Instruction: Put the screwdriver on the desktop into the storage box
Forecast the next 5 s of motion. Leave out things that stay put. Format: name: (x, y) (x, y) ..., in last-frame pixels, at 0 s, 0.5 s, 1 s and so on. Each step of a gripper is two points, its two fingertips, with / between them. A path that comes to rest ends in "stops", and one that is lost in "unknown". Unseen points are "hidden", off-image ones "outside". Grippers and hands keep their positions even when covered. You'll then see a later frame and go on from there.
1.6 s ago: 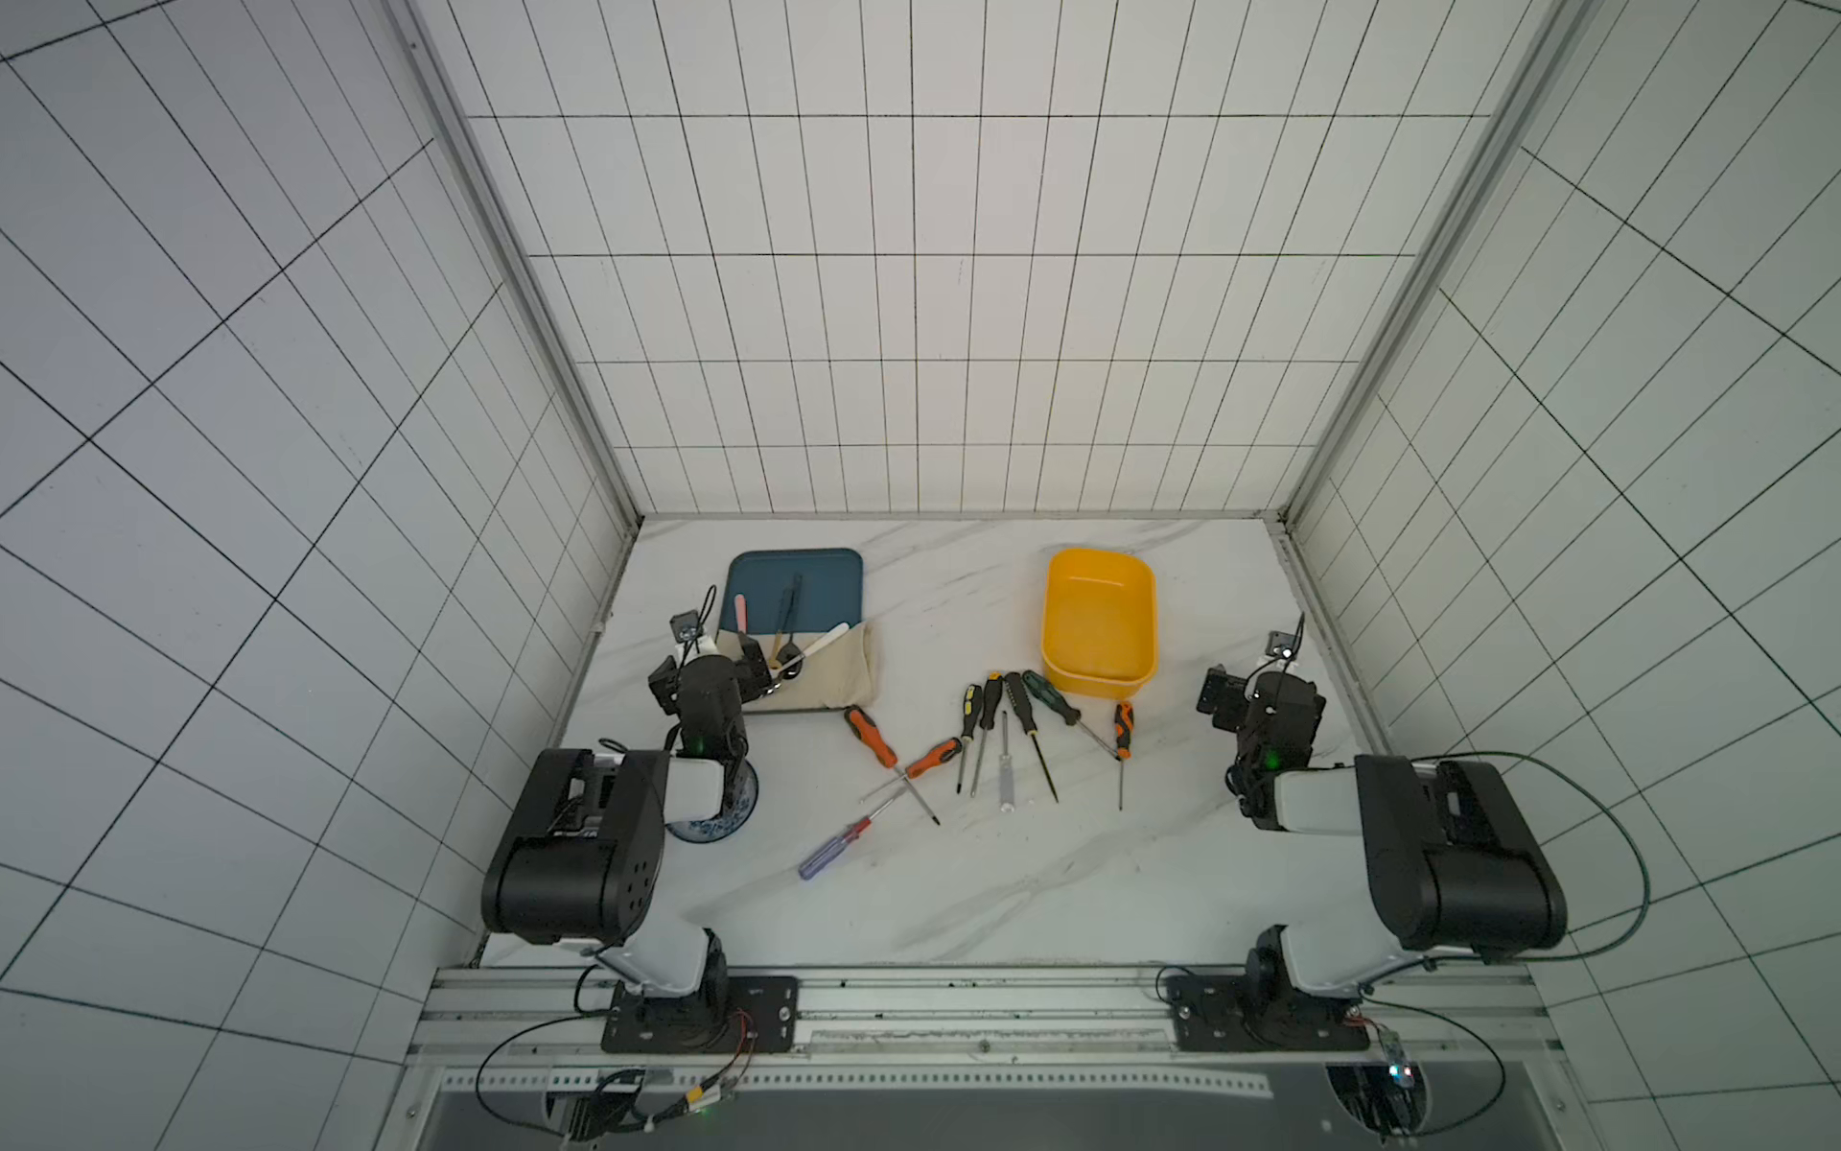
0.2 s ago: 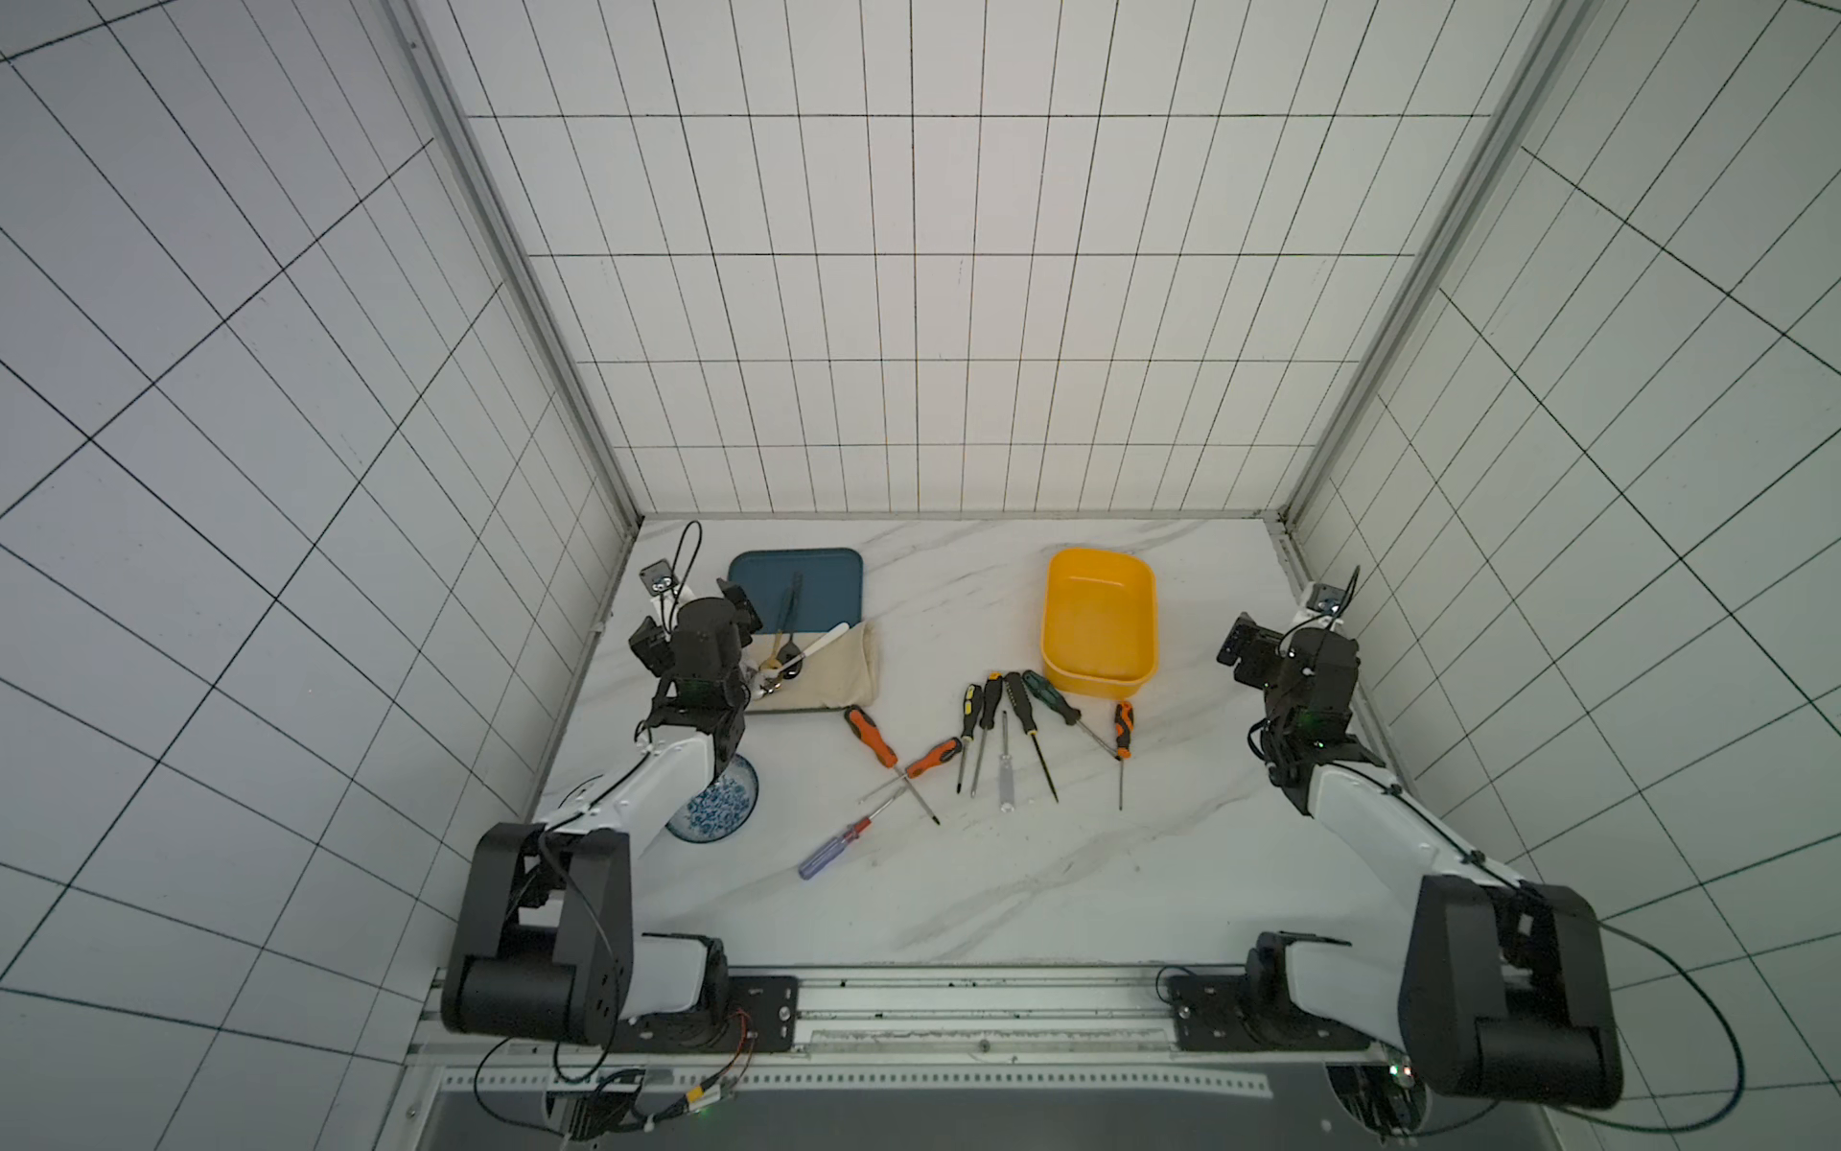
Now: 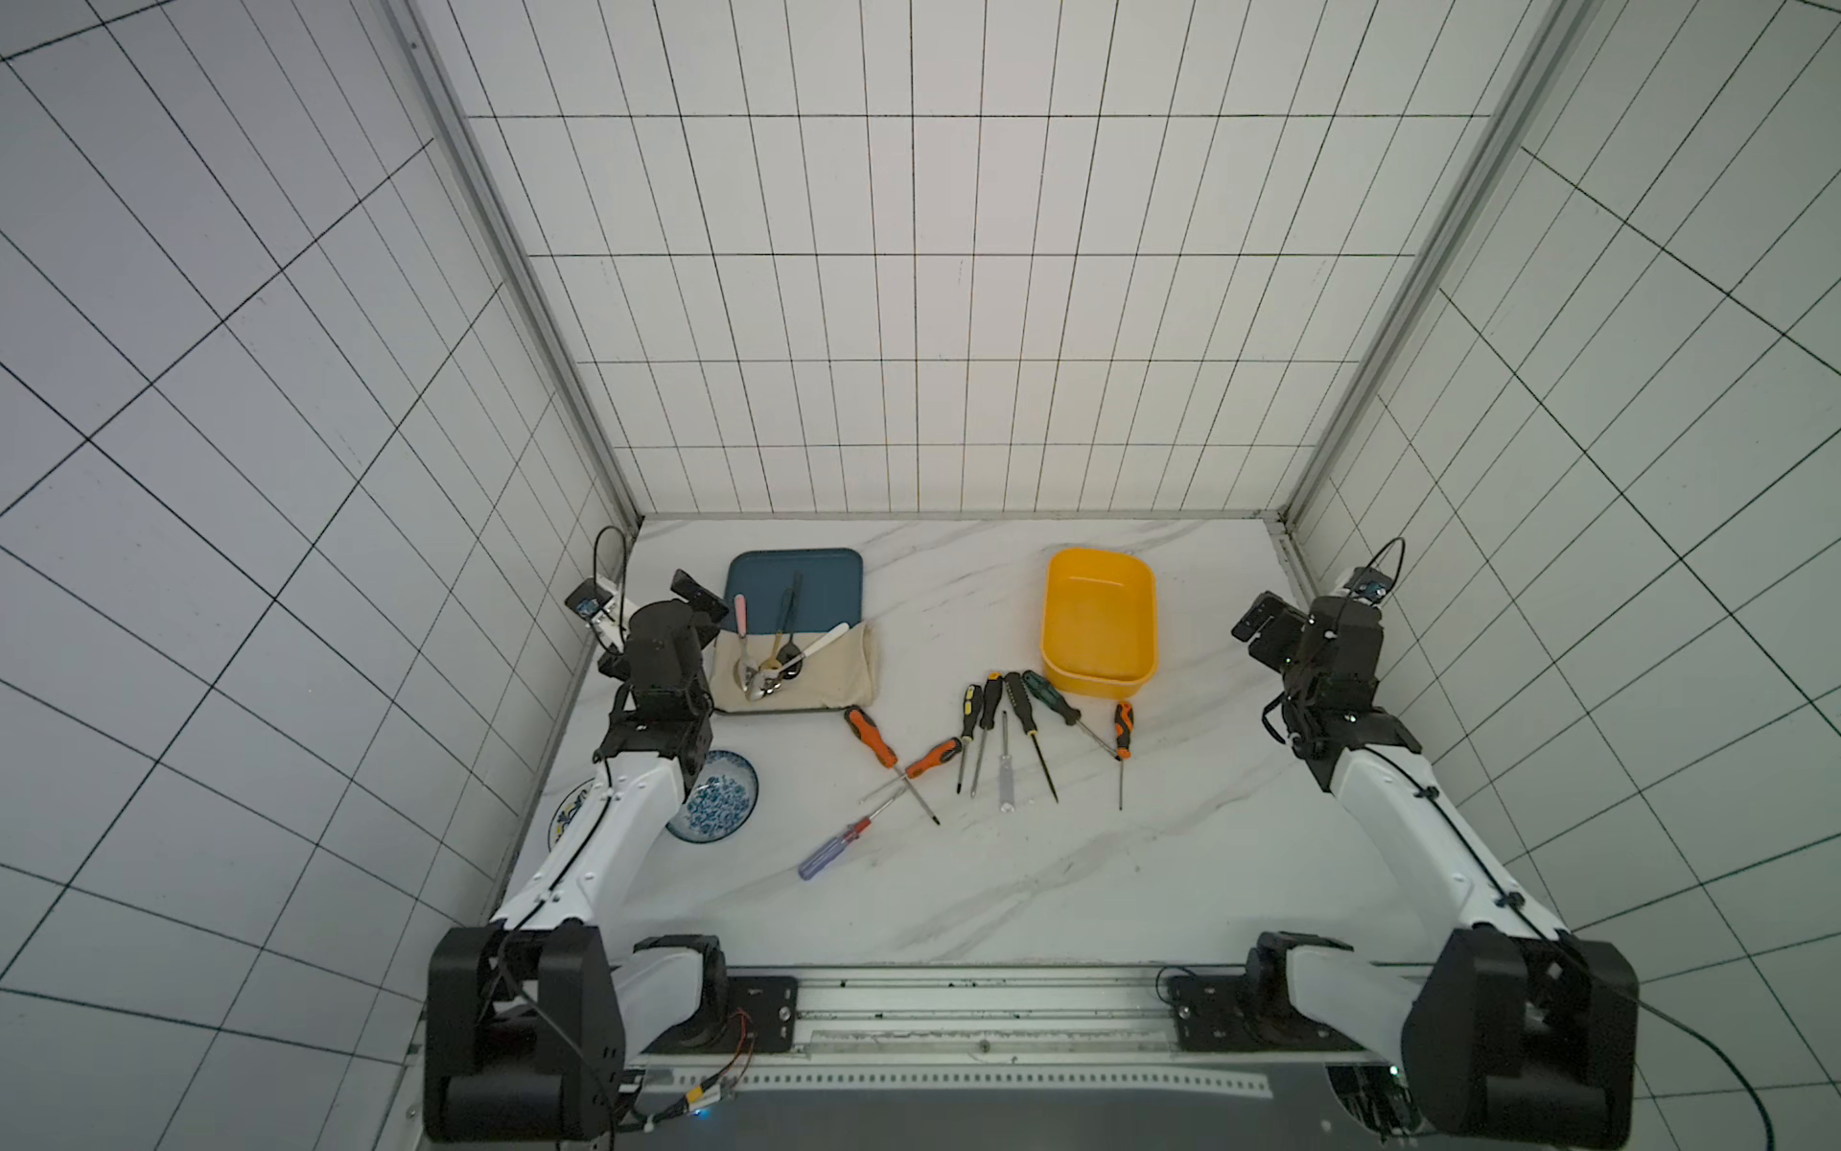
small orange and black screwdriver: (1122, 742) (1122, 742) (1122, 742) (1122, 742) (1125, 744) (1133, 748) (1155, 753) (1158, 718) (1131, 646) (1119, 601) (1126, 612)
robot's left gripper: (632, 630)/(683, 576) (756, 637)/(783, 590) (888, 733)/(929, 714) (899, 757)/(944, 744) (901, 759)/(946, 745) (901, 759)/(946, 746) (901, 761)/(946, 748) (893, 760)/(939, 744) (884, 760)/(929, 743) (877, 770)/(922, 752) (875, 773)/(921, 755)
robot's right gripper: (1264, 599)/(1331, 641) (1221, 635)/(1257, 679) (1138, 735)/(1176, 756) (1124, 736)/(1157, 749) (1118, 743)/(1141, 750) (1129, 747)/(1142, 751) (1155, 747)/(1168, 751) (1159, 710)/(1173, 714) (1113, 627)/(1126, 631) (1116, 601)/(1128, 605) (1129, 623)/(1143, 626)

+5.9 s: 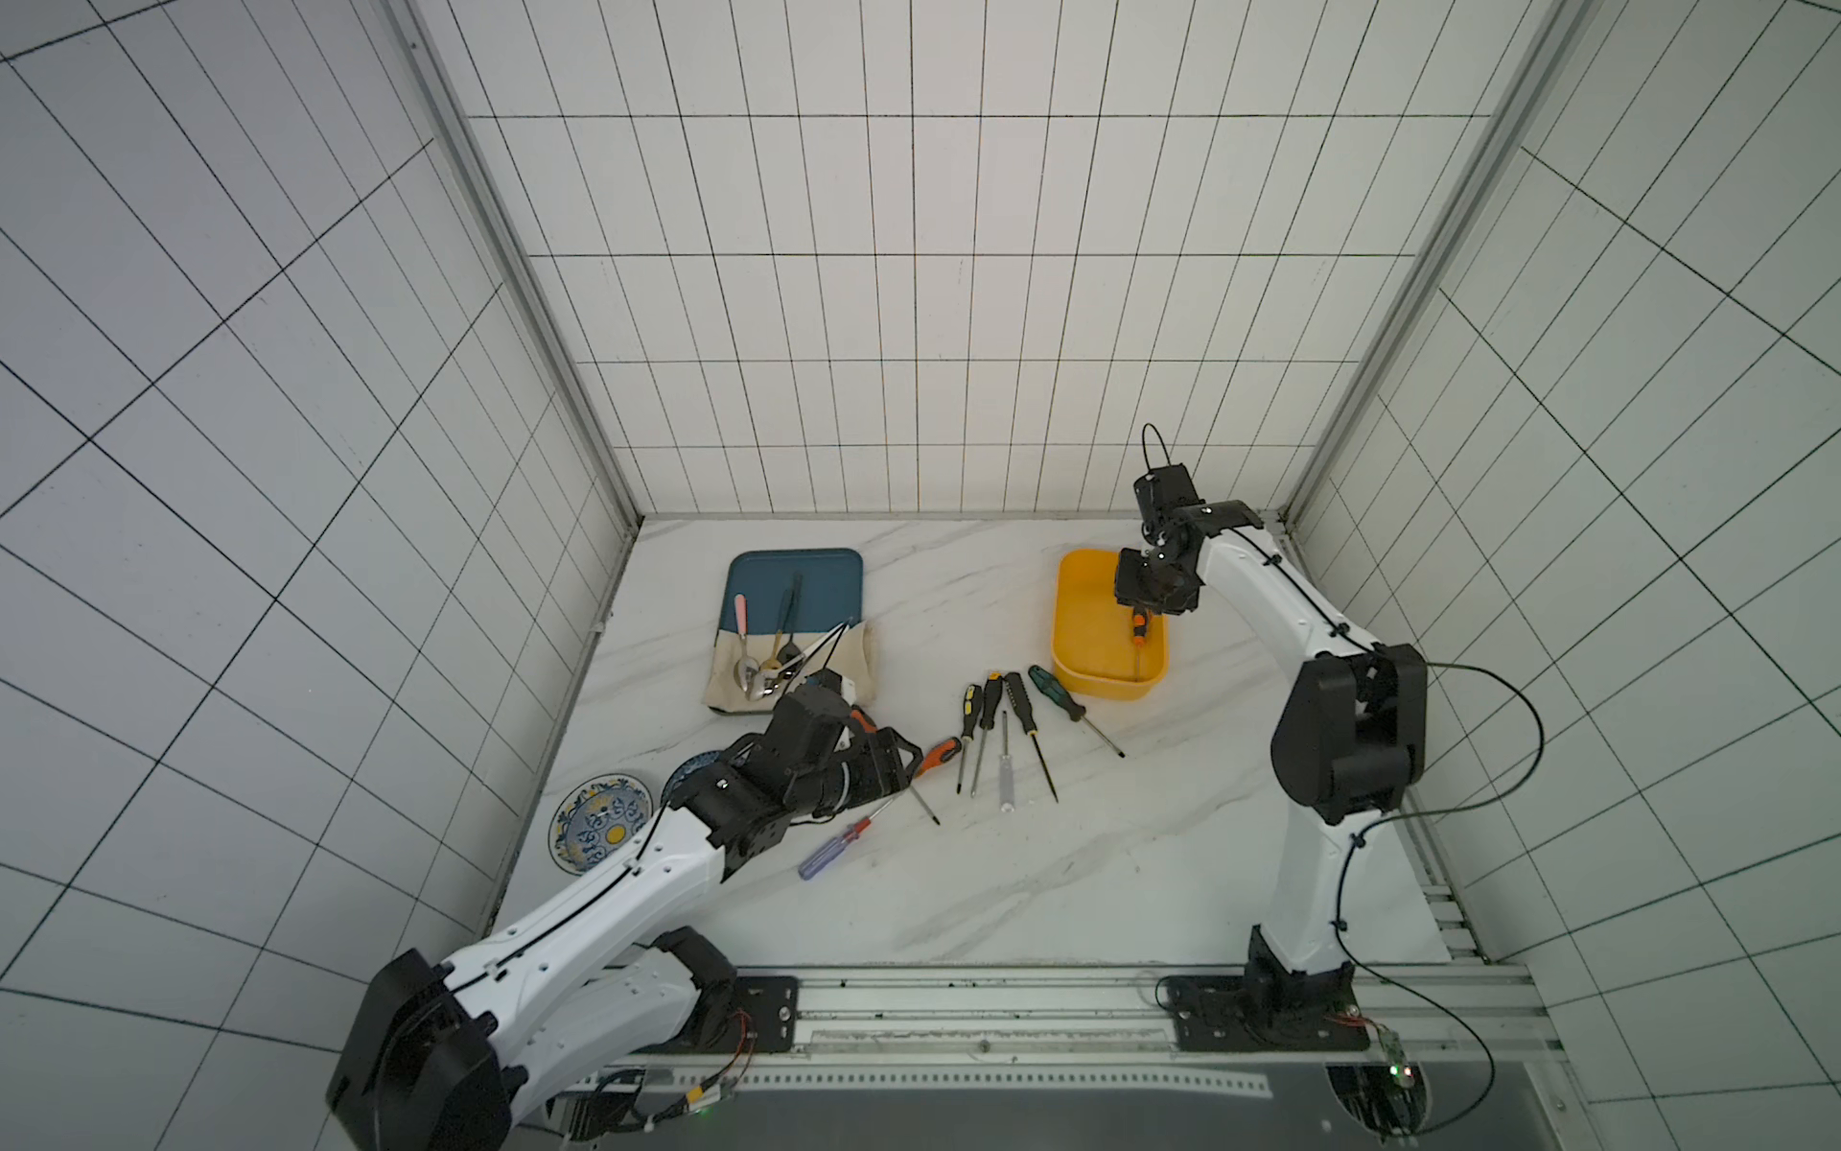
robot's left gripper: (874, 773)/(920, 755) (882, 769)/(928, 752) (926, 754)/(970, 741) (935, 749)/(976, 740) (930, 753)/(972, 744) (927, 755)/(969, 746) (925, 755)/(967, 746) (925, 755)/(967, 746) (924, 756)/(966, 746) (912, 757)/(954, 744) (905, 766)/(949, 751)
robot's right gripper: (1126, 597)/(1153, 603) (1116, 660)/(1147, 666) (1104, 713)/(1135, 718) (1079, 730)/(1109, 732) (1066, 711)/(1096, 712) (1056, 710)/(1083, 709) (1048, 723)/(1072, 720) (1042, 716)/(1065, 712) (1044, 718)/(1060, 715) (1046, 707)/(1062, 703) (1053, 690)/(1069, 687)

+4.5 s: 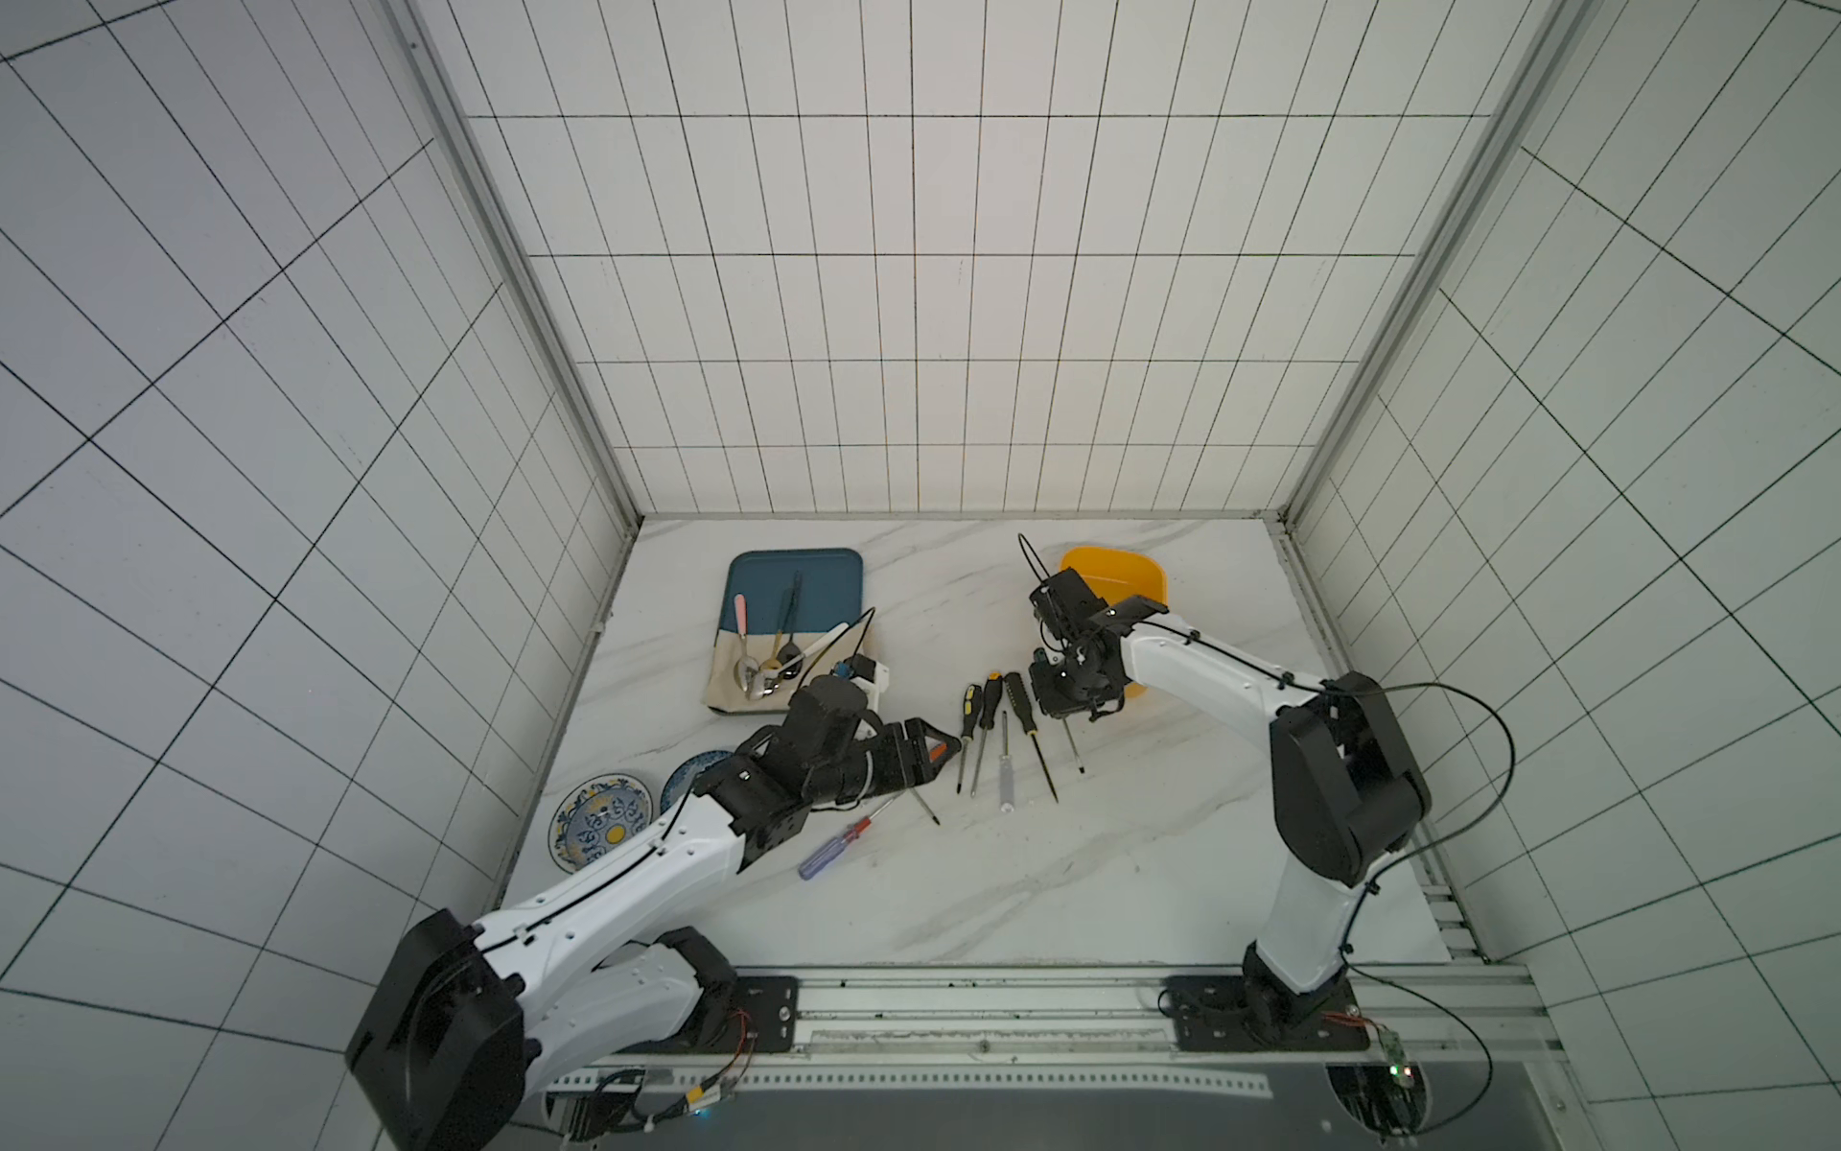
green-handled screwdriver: (1062, 711) (1069, 690) (1100, 647) (1128, 611) stops
robot's left gripper: (911, 757)/(953, 744) (905, 766)/(948, 751) (897, 764)/(942, 750) (897, 764)/(941, 749) (891, 768)/(935, 753) (889, 771)/(933, 756) (888, 772)/(933, 757) (886, 771)/(931, 755) (868, 761)/(913, 743) (827, 758)/(871, 733) (819, 770)/(862, 744)
robot's right gripper: (1046, 705)/(1062, 702) (1055, 688)/(1071, 686) (1096, 617)/(1113, 619) (1120, 601)/(1136, 604) (1125, 615)/(1140, 619) (1121, 618)/(1139, 623) (1118, 621)/(1138, 626) (1120, 612)/(1142, 618) (1107, 612)/(1132, 616) (1051, 671)/(1076, 672) (1017, 700)/(1044, 699)

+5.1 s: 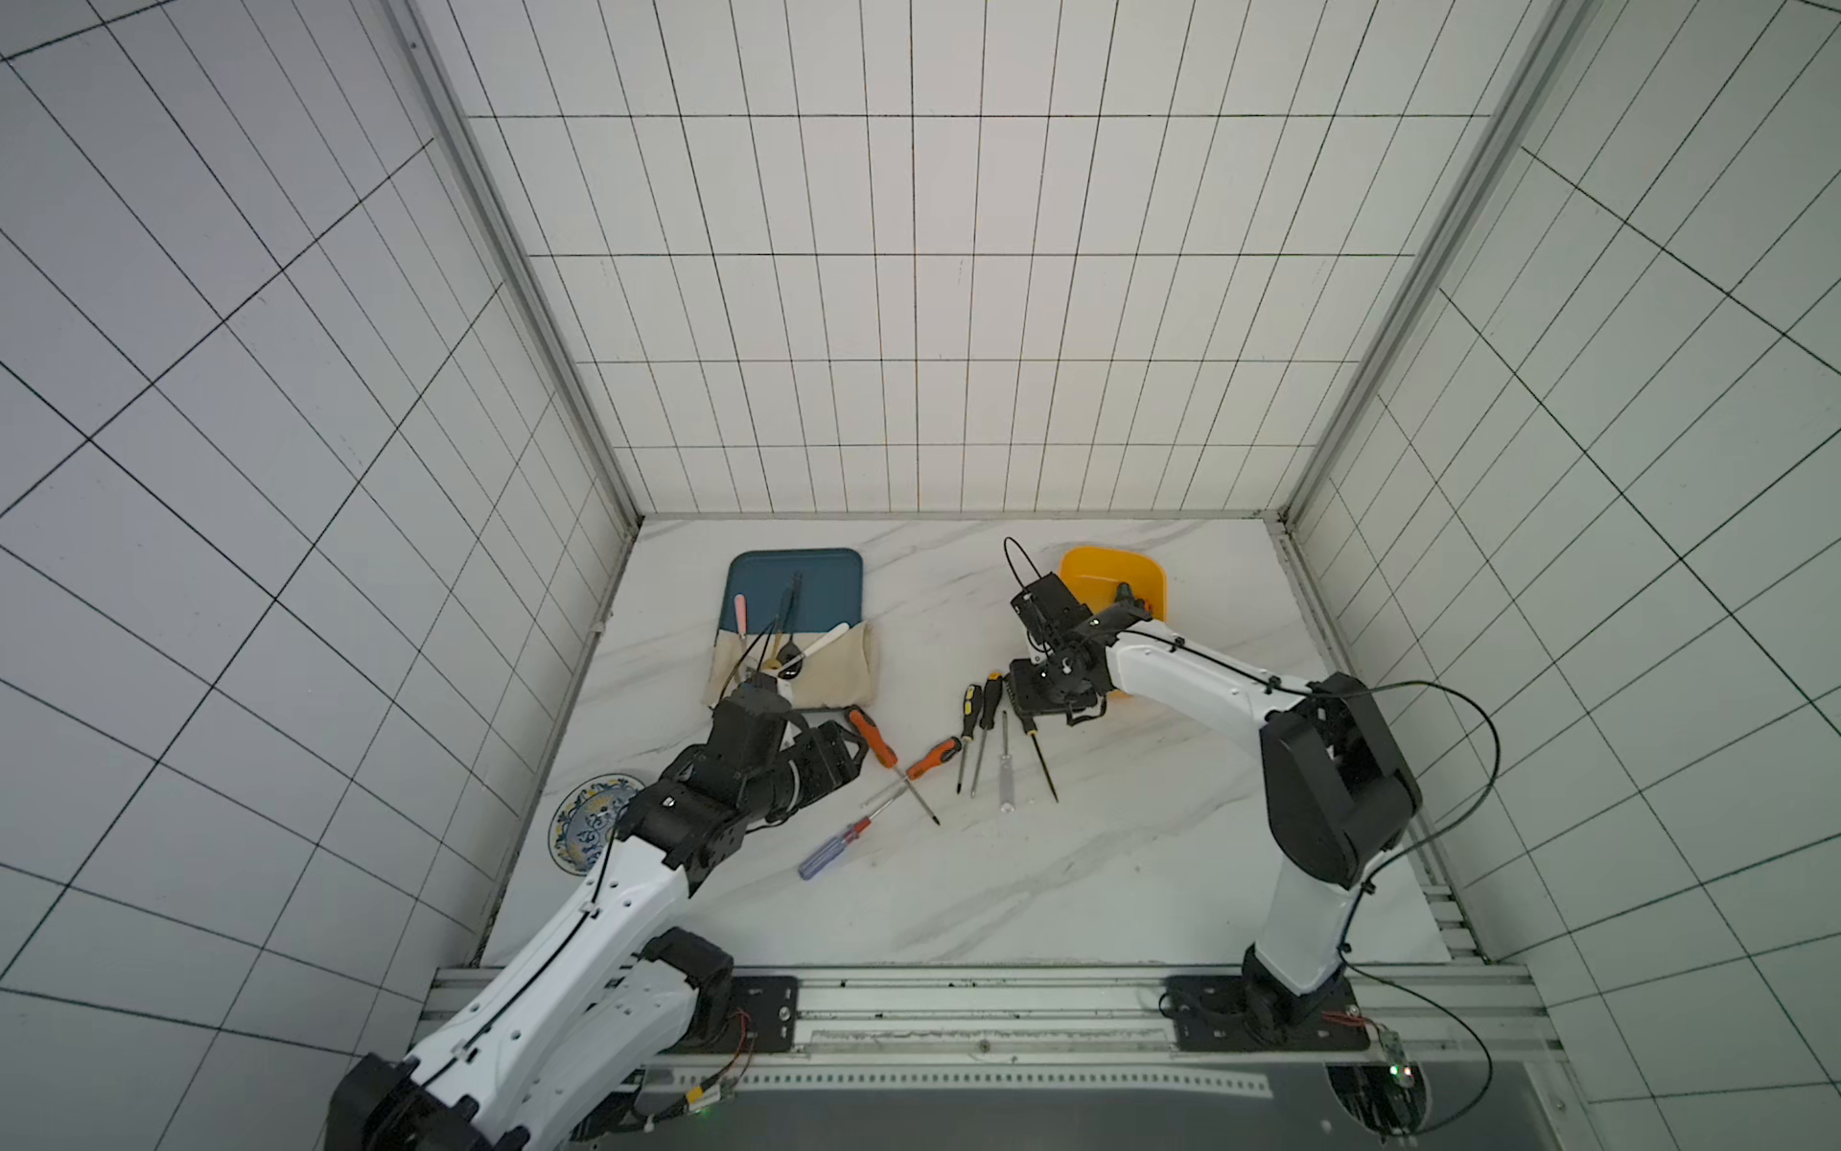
long black screwdriver: (1030, 725) (1030, 725) (1030, 725) (1030, 728) (1034, 720) (1041, 706) (1076, 670) (1114, 606) (1116, 592) (1110, 601) (1108, 609)
robot's left gripper: (822, 771)/(865, 745) (841, 774)/(881, 749) (843, 775)/(884, 749) (844, 775)/(884, 749) (856, 779)/(896, 756) (893, 778)/(936, 760) (905, 776)/(948, 760) (900, 772)/(943, 757) (883, 771)/(926, 754) stops
robot's right gripper: (1016, 704)/(1043, 702) (1017, 723)/(1041, 721) (1016, 726)/(1034, 724) (1019, 725)/(1031, 723) (1021, 714)/(1034, 713) (1029, 694)/(1041, 693) (1066, 661)/(1080, 661) (1112, 594)/(1125, 596) (1116, 585)/(1129, 588) (1108, 600)/(1120, 602) (1108, 607)/(1120, 609)

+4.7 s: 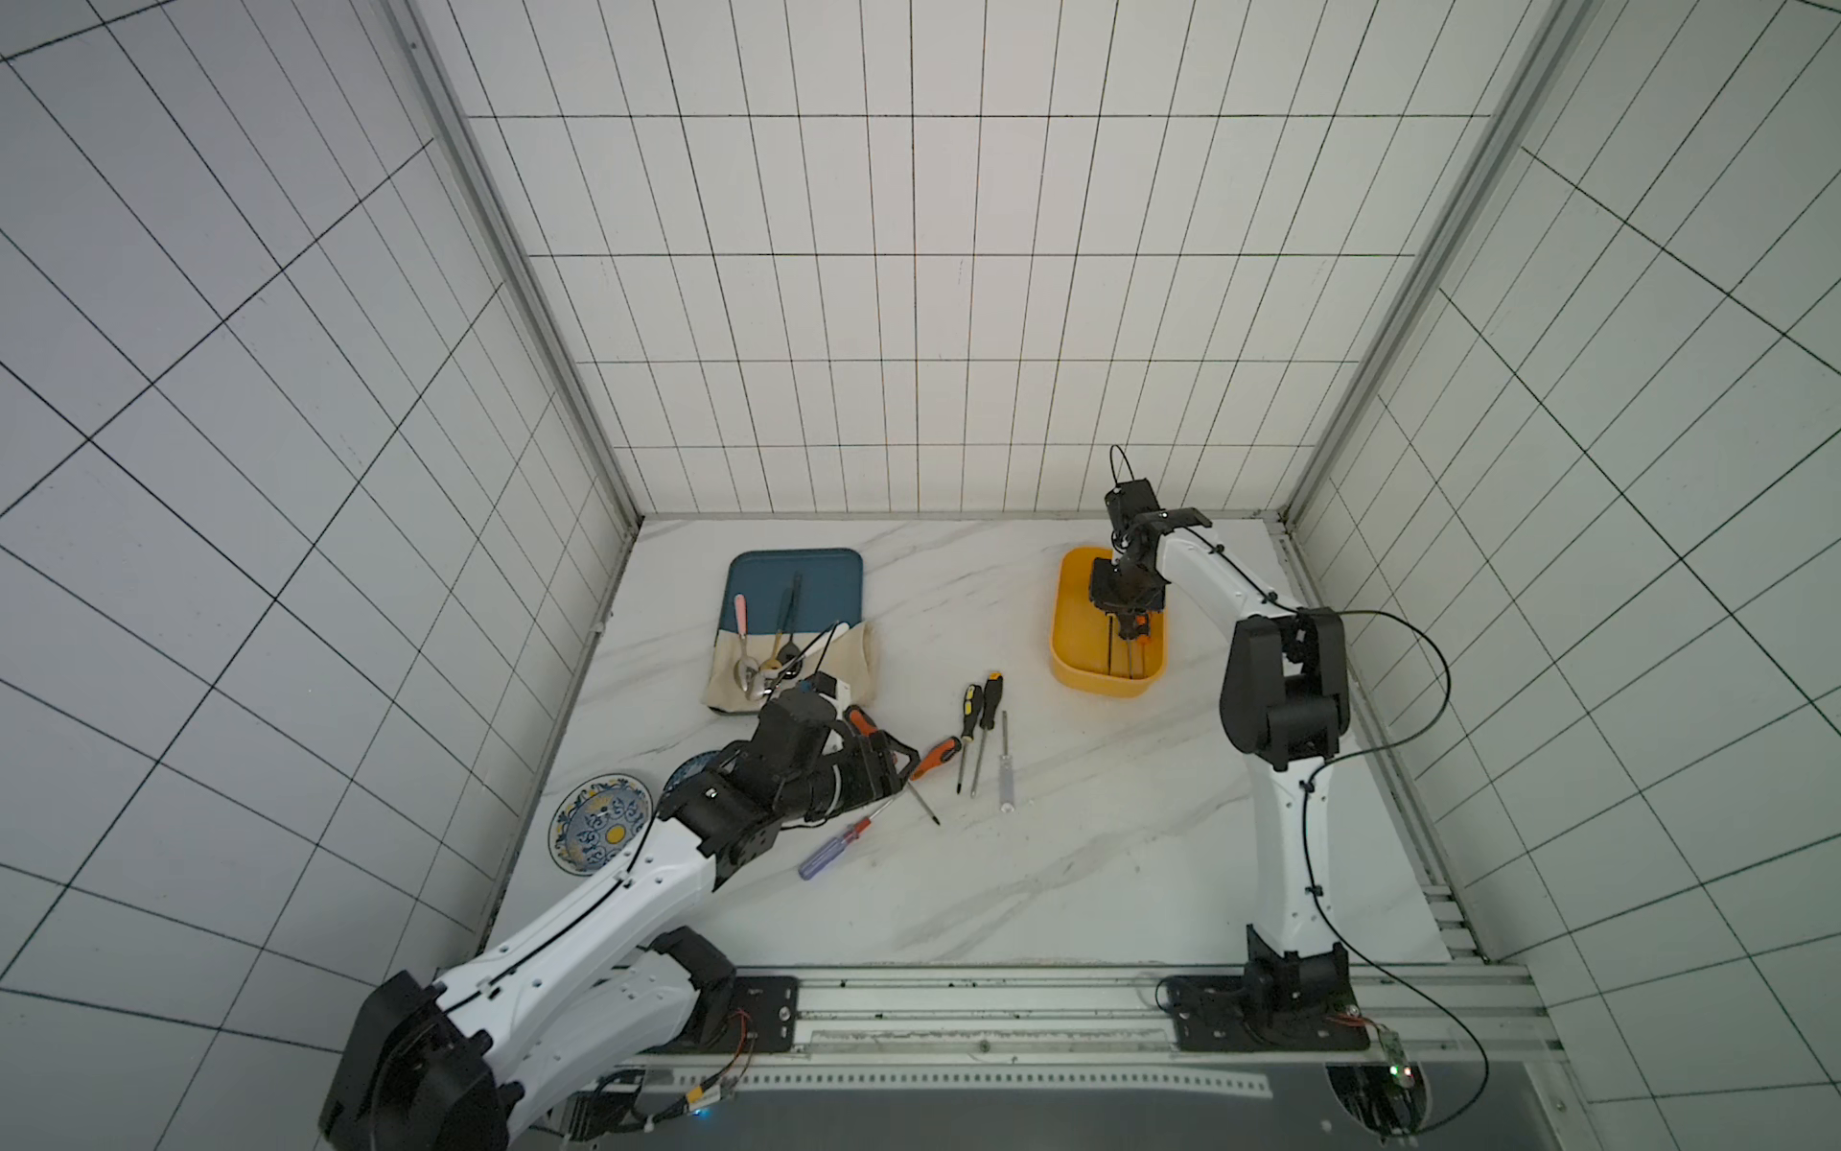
robot's right gripper: (1107, 606)/(1119, 608) (1108, 607)/(1121, 609) (1105, 609)/(1123, 612) (1109, 591)/(1129, 594) (1086, 584)/(1103, 587) (1062, 621)/(1071, 624) (1064, 616)/(1077, 620) (1085, 609)/(1098, 614) (1088, 602)/(1108, 608) (1093, 601)/(1117, 605) (1102, 616)/(1118, 619)

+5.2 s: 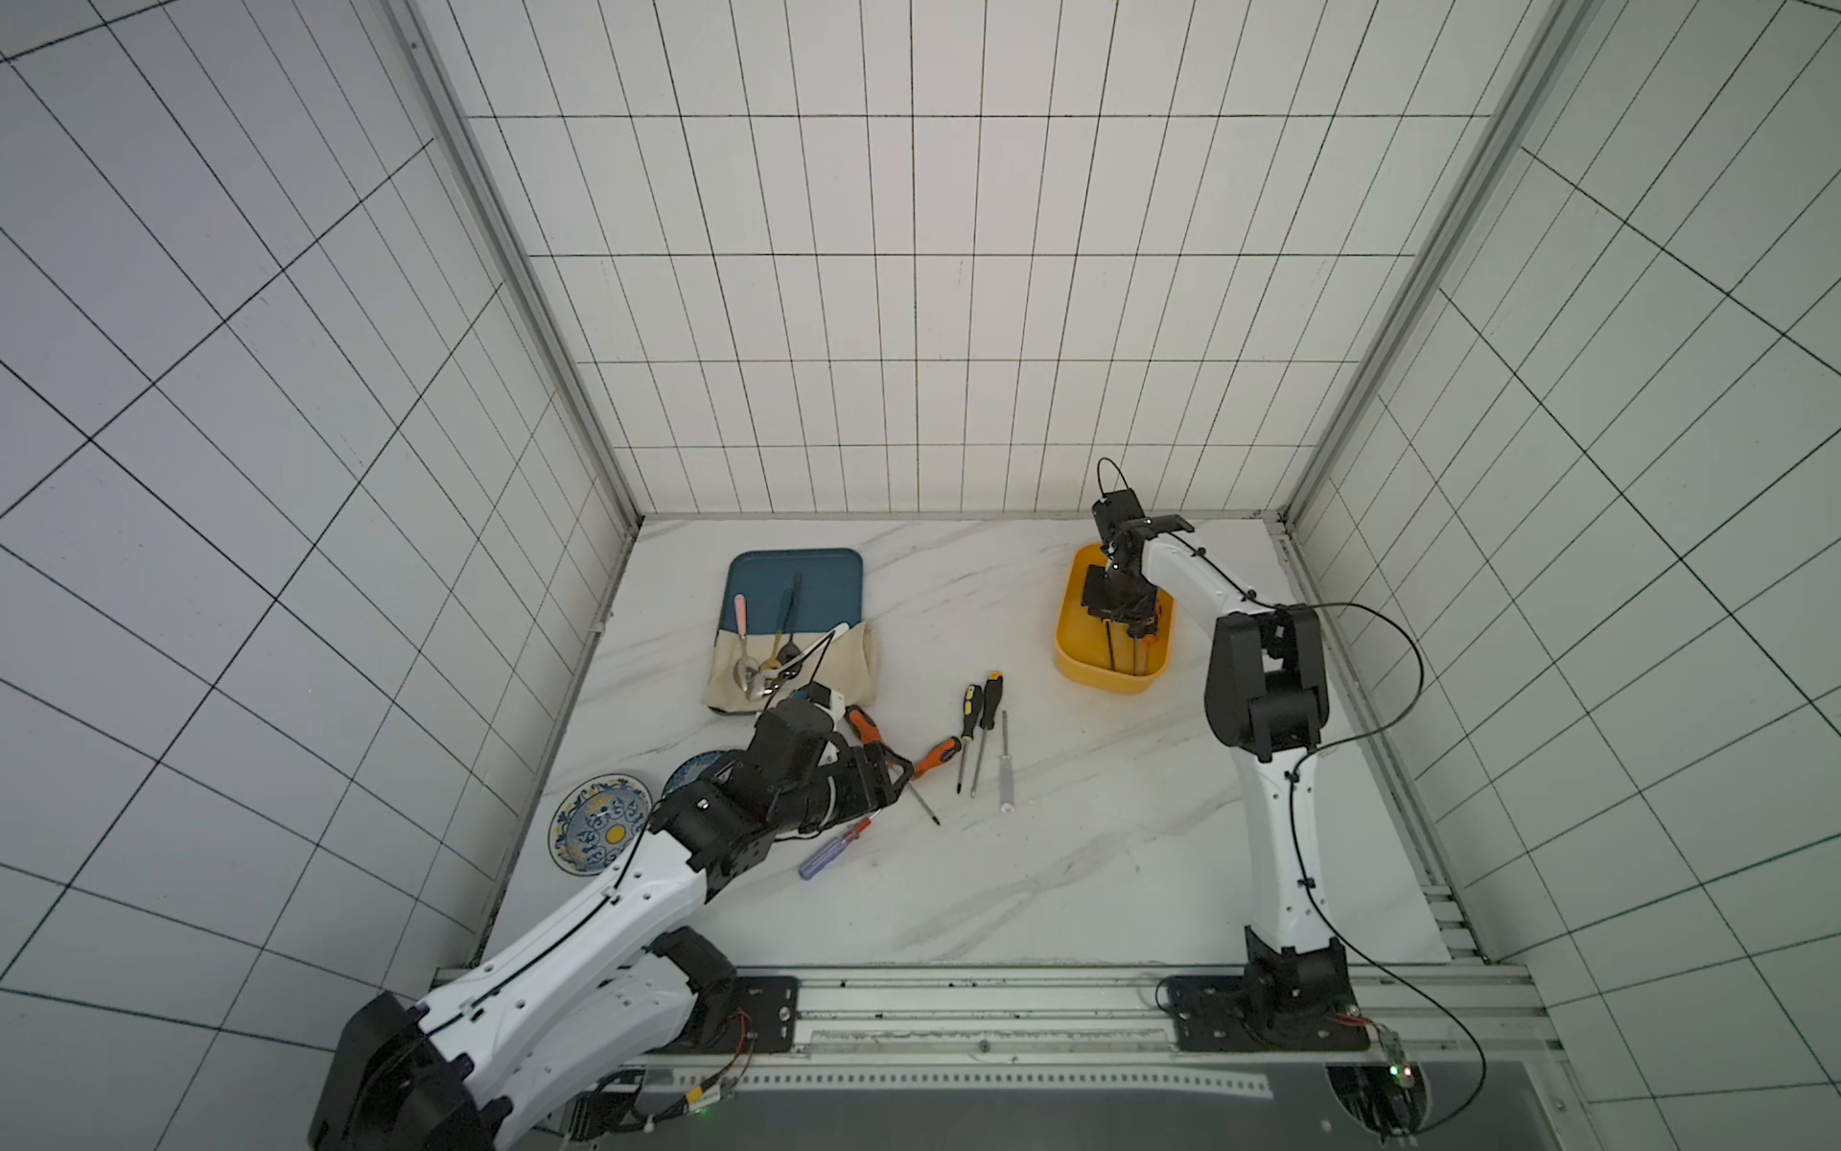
robot's left gripper: (867, 787)/(911, 769) (865, 787)/(909, 768) (839, 784)/(884, 765) (814, 825)/(862, 803) (806, 856)/(857, 834) (812, 870)/(860, 854) (816, 875)/(859, 867) (830, 878)/(861, 875) (846, 881)/(871, 880) stops
robot's right gripper: (1101, 612)/(1120, 617) (1113, 592)/(1134, 598) (1085, 639)/(1109, 644) (1074, 700)/(1098, 703) (1066, 715)/(1089, 718) stops

